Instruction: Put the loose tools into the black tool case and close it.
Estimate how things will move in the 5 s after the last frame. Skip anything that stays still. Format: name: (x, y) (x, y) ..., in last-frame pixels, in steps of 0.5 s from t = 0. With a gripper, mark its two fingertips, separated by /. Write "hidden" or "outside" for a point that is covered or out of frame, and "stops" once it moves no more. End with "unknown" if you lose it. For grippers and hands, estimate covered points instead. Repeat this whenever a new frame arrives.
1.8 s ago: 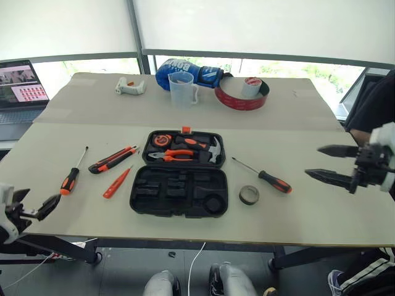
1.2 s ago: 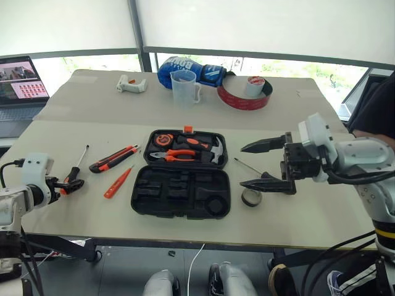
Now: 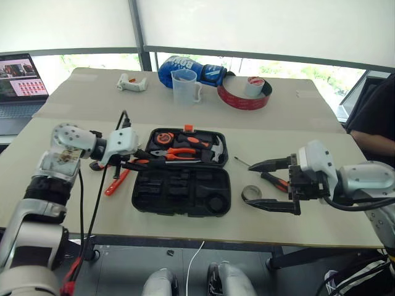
black and orange flathead screwdriver: (160, 162) (168, 168) (171, 172) stops
black and orange Phillips screwdriver: (271, 179) (271, 179) (271, 179) (271, 179) (272, 179) (270, 179) (272, 179) (270, 164) (209, 174) (194, 178) (195, 180)
left gripper: (159, 159)/(158, 167) (170, 165)/(168, 170) (175, 168)/(173, 172) (177, 167)/(176, 171) (180, 166)/(178, 170) (176, 154)/(177, 176) (172, 162)/(171, 192) (160, 173)/(158, 202) (145, 175)/(148, 205) (143, 172)/(146, 202) (143, 169)/(147, 198)
right gripper: (248, 169)/(245, 202) (249, 168)/(246, 201) (250, 167)/(246, 201) (251, 165)/(246, 198) (256, 165)/(248, 196) (294, 173)/(279, 193) (285, 177)/(273, 189) (279, 166)/(272, 173) (219, 170)/(216, 177) (202, 171)/(200, 179) (199, 169)/(196, 179)

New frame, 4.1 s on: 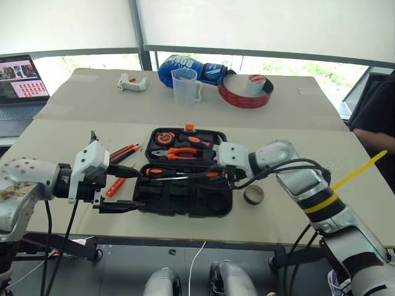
black and orange Phillips screwdriver: (194, 177) (194, 179) (195, 180) (195, 181) (195, 181) (197, 181) (201, 182) stops
orange voltage tester pen: (119, 183) (118, 183) (117, 184) (116, 184) (115, 184) (117, 183) (121, 181) (118, 177) (127, 178) (145, 181) (164, 184)
left gripper: (143, 175)/(146, 205) (143, 171)/(146, 201) (143, 168)/(147, 197) (137, 168)/(144, 196) (124, 172)/(134, 197) (75, 197)/(96, 213) (91, 187)/(112, 196) (112, 179)/(118, 184) (124, 179)/(125, 182) (139, 181)/(139, 184) (154, 183)/(153, 186)
right gripper: (204, 172)/(202, 179) (201, 171)/(199, 179) (199, 169)/(195, 179) (194, 168)/(190, 177) (190, 160)/(186, 172) (208, 158)/(207, 183) (222, 165)/(221, 196) (230, 169)/(225, 202) (236, 173)/(230, 206) (240, 178)/(233, 210) (244, 182)/(235, 214)

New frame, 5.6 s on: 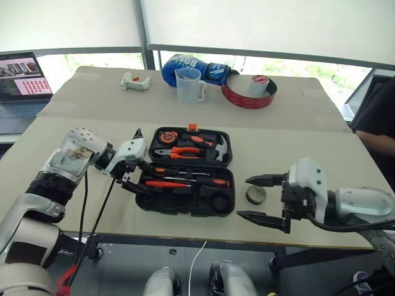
orange and black utility knife: (117, 157) (117, 157) (117, 157) (117, 157) (112, 158) (122, 155) (115, 157) (117, 156) (130, 144) (166, 189) (174, 200)
left gripper: (158, 175)/(151, 194) (170, 175)/(167, 179) (169, 180)/(167, 183) (165, 181)/(164, 184) (132, 163)/(139, 174) (67, 192)/(91, 203) (96, 150)/(109, 168) (113, 158)/(118, 164) (125, 142)/(129, 154) (158, 184)/(156, 200) (165, 194)/(163, 206)
right gripper: (245, 181)/(236, 212) (245, 180)/(236, 211) (246, 182)/(237, 213) (245, 183)/(237, 215) (237, 166)/(230, 198) (220, 160)/(216, 190) (226, 168)/(220, 199) (235, 169)/(227, 200) (239, 182)/(234, 215) (239, 185)/(232, 218) (240, 187)/(232, 219)

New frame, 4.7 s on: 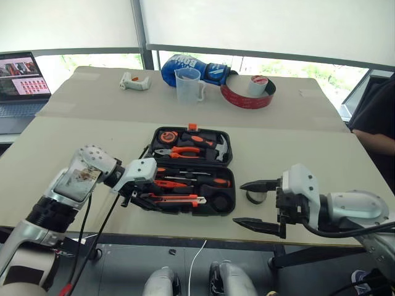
black electrical tape roll: (257, 195) (257, 195) (257, 195) (257, 195) (257, 195) (260, 196) (262, 197) (261, 196) (255, 193) (232, 194) (224, 198)
left gripper: (164, 194)/(162, 210) (166, 194)/(164, 204) (169, 194)/(166, 197) (169, 194)/(166, 197) (169, 192)/(167, 196) (172, 201)/(169, 205) (167, 182)/(165, 194) (171, 167)/(168, 192) (178, 171)/(173, 203) (180, 178)/(174, 213) (180, 179)/(173, 213)
right gripper: (239, 187)/(232, 220) (241, 187)/(233, 219) (242, 186)/(233, 218) (243, 186)/(234, 217) (244, 186)/(235, 217) (244, 187)/(235, 219) (261, 187)/(251, 215) (265, 188)/(255, 210) (252, 191)/(246, 203) (228, 197)/(225, 202) (221, 199)/(220, 222)

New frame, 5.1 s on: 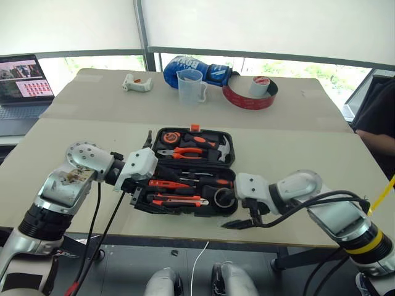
black and orange flathead screwdriver: (177, 172) (177, 172) (177, 172) (177, 172) (181, 181) (182, 186) (180, 186) (180, 186) (180, 186) (182, 179) (186, 168)
black and orange Phillips screwdriver: (206, 182) (206, 182) (206, 182) (206, 182) (212, 190) (213, 195) (211, 194) (211, 194) (210, 194) (211, 187) (214, 176)
orange voltage tester pen: (169, 184) (169, 184) (169, 184) (169, 184) (174, 194) (175, 200) (173, 199) (173, 199) (173, 199) (176, 192) (180, 179)
orange and black utility knife: (177, 201) (177, 201) (176, 201) (176, 201) (182, 211) (185, 217) (183, 218) (183, 218) (182, 218) (184, 209) (188, 195)
black electrical tape roll: (225, 199) (223, 202) (223, 202) (223, 202) (231, 212) (235, 217) (233, 216) (232, 216) (231, 215) (232, 207) (233, 194)
black tool case: (191, 174) (191, 174) (190, 174) (189, 174) (195, 182) (197, 187) (196, 186) (195, 186) (195, 186) (197, 175) (201, 157)
left gripper: (180, 179)/(173, 213) (181, 175)/(174, 210) (154, 171)/(151, 189) (135, 173)/(135, 175) (145, 183)/(145, 187) (143, 176)/(147, 182) (151, 156)/(158, 161) (168, 157)/(170, 159) (160, 154)/(161, 157) (158, 145)/(158, 149) (158, 131)/(159, 136)
right gripper: (221, 199)/(221, 226) (226, 207)/(229, 237) (239, 190)/(240, 205) (245, 176)/(245, 178) (246, 188)/(246, 191) (255, 180)/(251, 187) (246, 156)/(241, 163) (231, 155)/(230, 158) (234, 154)/(233, 157) (239, 148)/(238, 151) (246, 138)/(245, 141)

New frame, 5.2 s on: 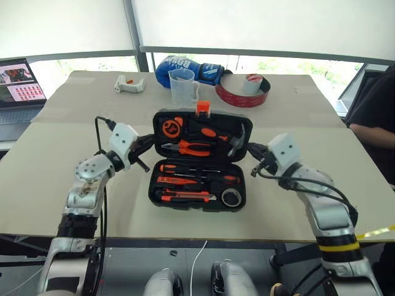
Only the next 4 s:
black tool case: (200, 160) (195, 182) (203, 186) (202, 183) (208, 183) (206, 184) (206, 184) (201, 183) (201, 183)
left gripper: (156, 134)/(156, 139) (130, 162)/(138, 168) (139, 152)/(140, 156) (168, 154)/(168, 156) (171, 162)/(170, 164) (196, 176)/(195, 179) (203, 179)/(202, 182) (210, 176)/(209, 179) (188, 165)/(188, 181)
right gripper: (247, 144)/(246, 147) (256, 184)/(246, 197) (246, 225)/(245, 231) (233, 204)/(232, 207) (247, 195)/(247, 198) (235, 198)/(235, 201) (231, 198)/(231, 202) (227, 191)/(227, 194) (249, 186)/(244, 199)

